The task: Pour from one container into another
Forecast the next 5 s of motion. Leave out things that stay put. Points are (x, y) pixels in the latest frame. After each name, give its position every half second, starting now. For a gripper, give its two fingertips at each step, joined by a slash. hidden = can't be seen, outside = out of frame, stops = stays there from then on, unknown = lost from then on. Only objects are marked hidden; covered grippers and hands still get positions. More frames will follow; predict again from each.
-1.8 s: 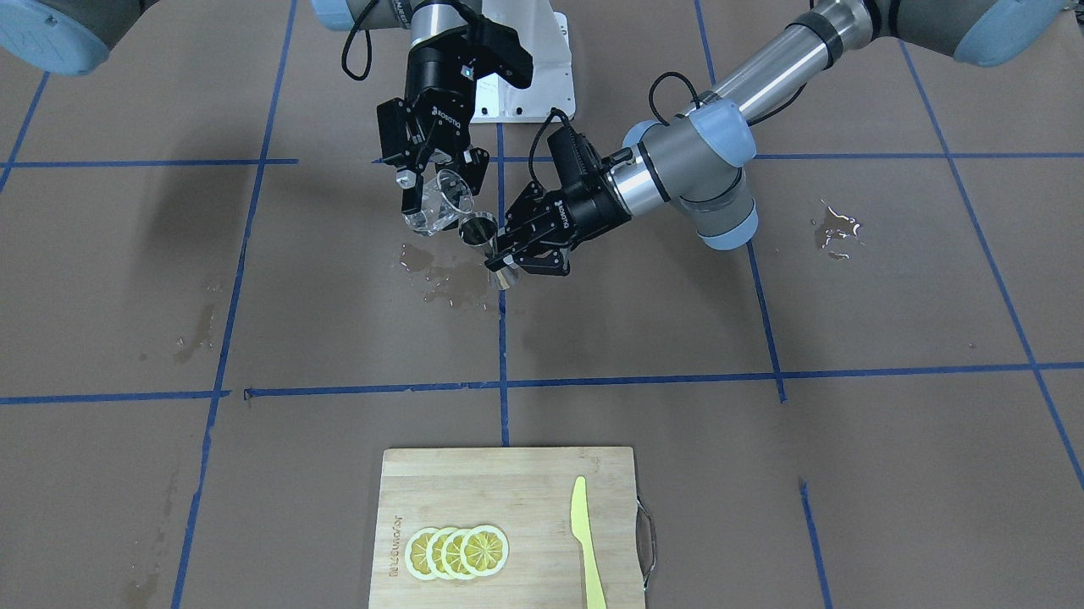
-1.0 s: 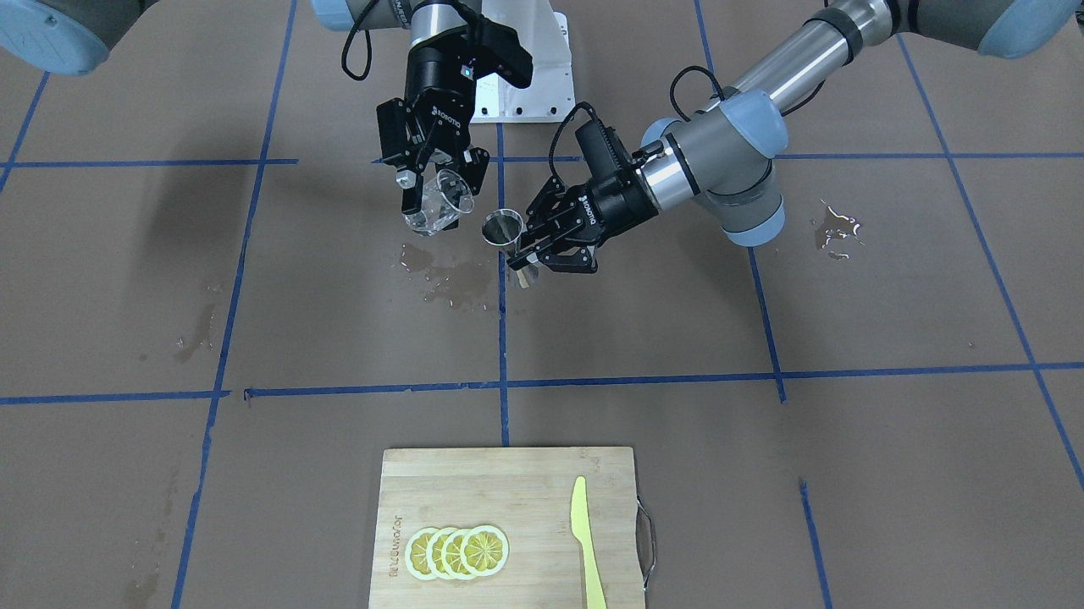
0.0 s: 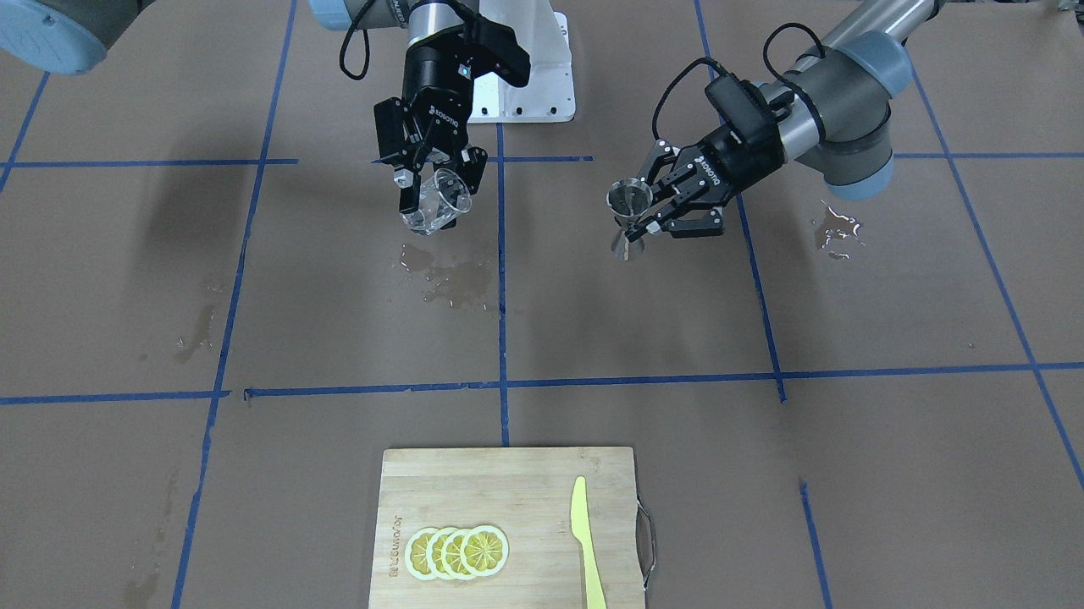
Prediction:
steel jigger: (628, 215) (725, 213) (821, 212) (860, 210) (844, 206) (835, 202) (849, 200) (840, 202) (819, 205) (808, 209) (800, 213)
robot's left gripper: (622, 239)/(614, 227) (729, 234)/(718, 223) (852, 236)/(836, 228) (851, 227)/(836, 222) (839, 220)/(824, 218) (837, 220)/(823, 218) (858, 218)/(844, 217) (840, 217)/(827, 215) (819, 221)/(806, 219) (807, 227)/(794, 225) (798, 229)/(786, 227)

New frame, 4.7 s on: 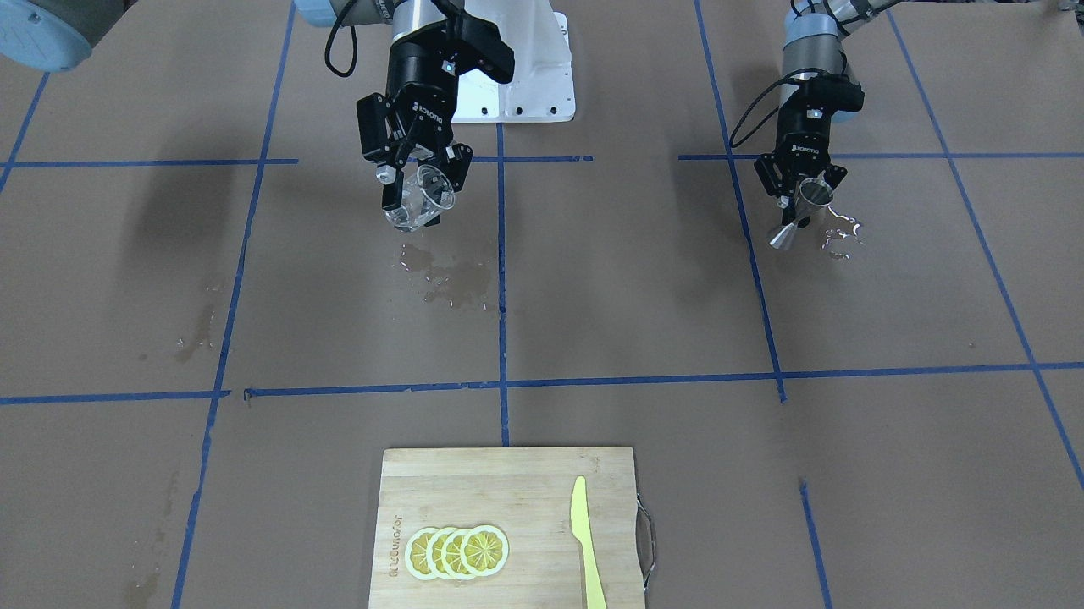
robot's left gripper: (802, 228)/(790, 226) (795, 231)/(783, 229) (790, 234)/(778, 231) stops

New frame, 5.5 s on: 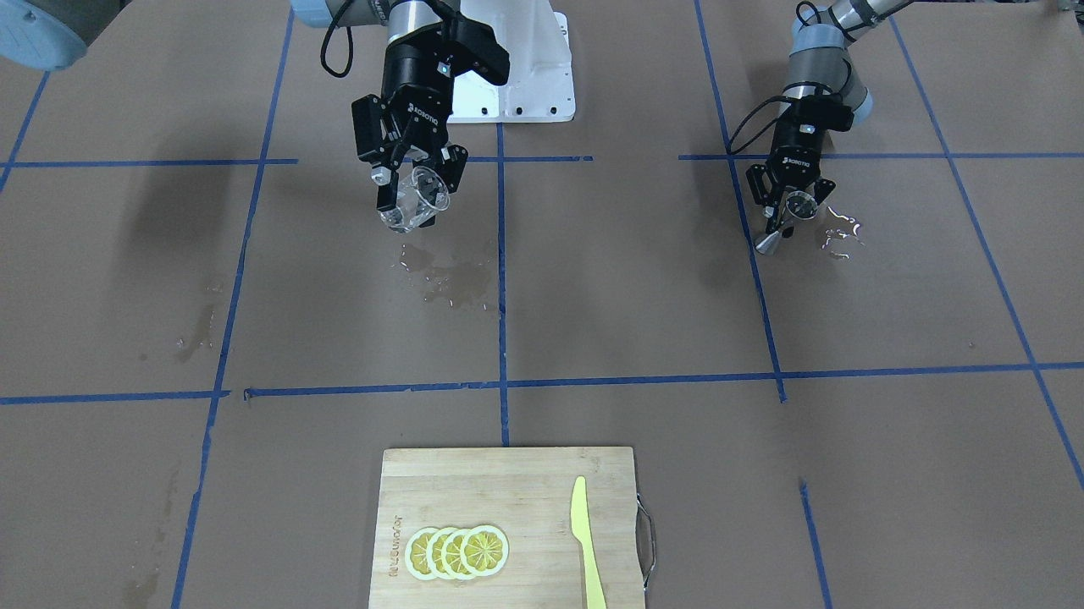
robot's left gripper: (786, 239)/(771, 235) (788, 239)/(771, 235) (789, 239)/(769, 234) (791, 238)/(767, 233) (808, 234)/(758, 223) (813, 227)/(758, 215) (829, 215)/(773, 201) (852, 195)/(791, 178) (869, 183)/(806, 158) (916, 217)/(848, 190) (992, 278)/(915, 253)

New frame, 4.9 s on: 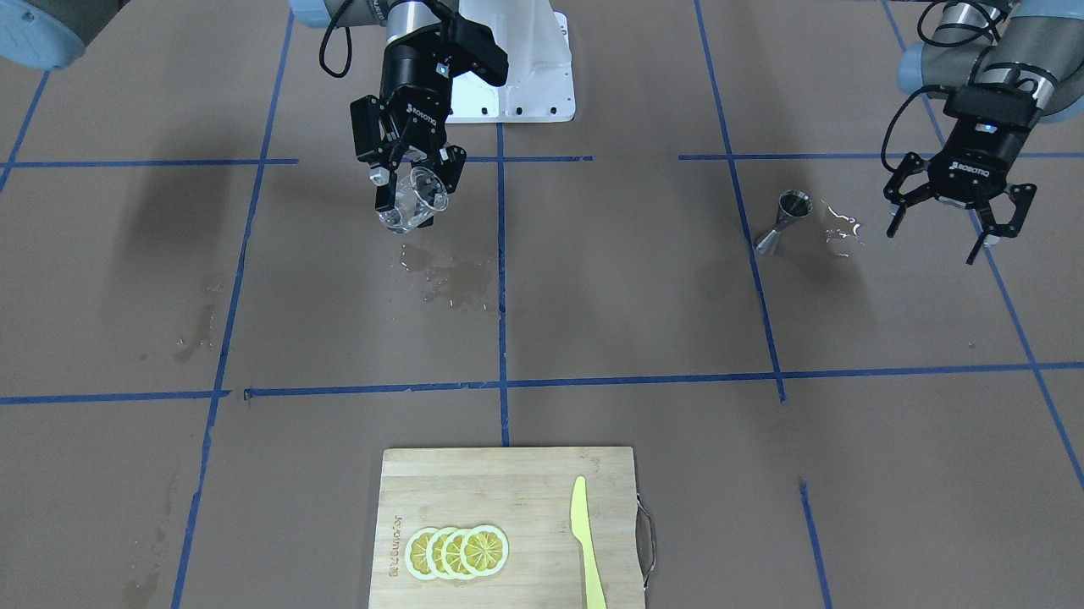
clear glass measuring cup: (412, 200) (412, 200) (412, 200) (411, 200) (410, 200) (410, 200) (404, 204) (350, 219) (290, 234) (231, 250) (216, 261)
robot's left gripper: (964, 262)/(890, 238) (1072, 307)/(987, 283) outside outside outside outside outside stops
robot's right gripper: (420, 231)/(384, 217) (420, 232)/(383, 218) (419, 232)/(383, 218) (419, 232)/(383, 218) (419, 232)/(383, 218) (419, 232)/(383, 218) (410, 238)/(372, 226) (372, 246)/(330, 240) (301, 262)/(257, 259) (250, 276)/(209, 274) (234, 292)/(196, 289)

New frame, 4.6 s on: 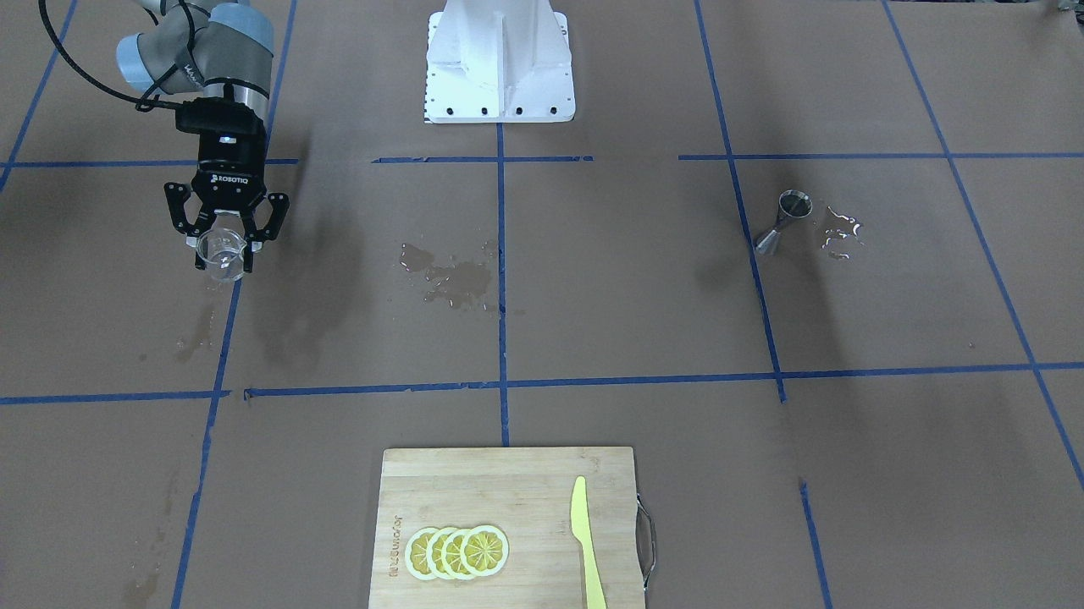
clear glass measuring cup: (222, 252) (215, 263) (208, 274) (205, 281) stops
robot's right gripper: (246, 279)/(204, 277) (232, 295)/(195, 292) (228, 304)/(193, 301) (233, 304)/(200, 301) (230, 307)/(198, 304) (230, 307)/(198, 304) (232, 307)/(197, 303) (244, 301)/(185, 295) (236, 295)/(174, 289) (237, 286)/(172, 280) (205, 311)/(132, 302)

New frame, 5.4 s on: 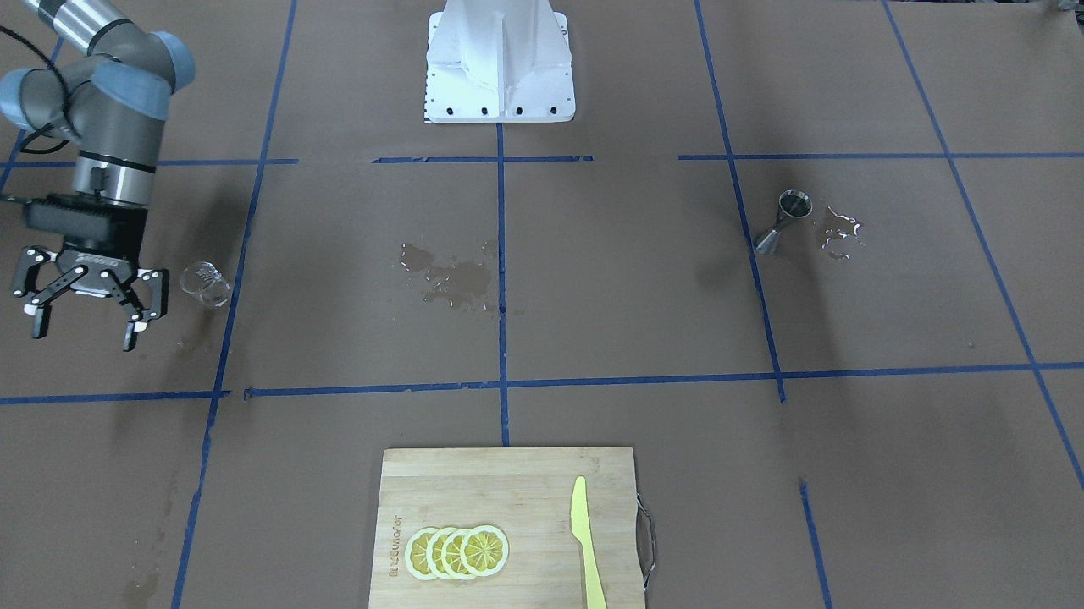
robot's right gripper: (112, 363)/(27, 351) outside outside outside outside outside outside outside outside outside outside

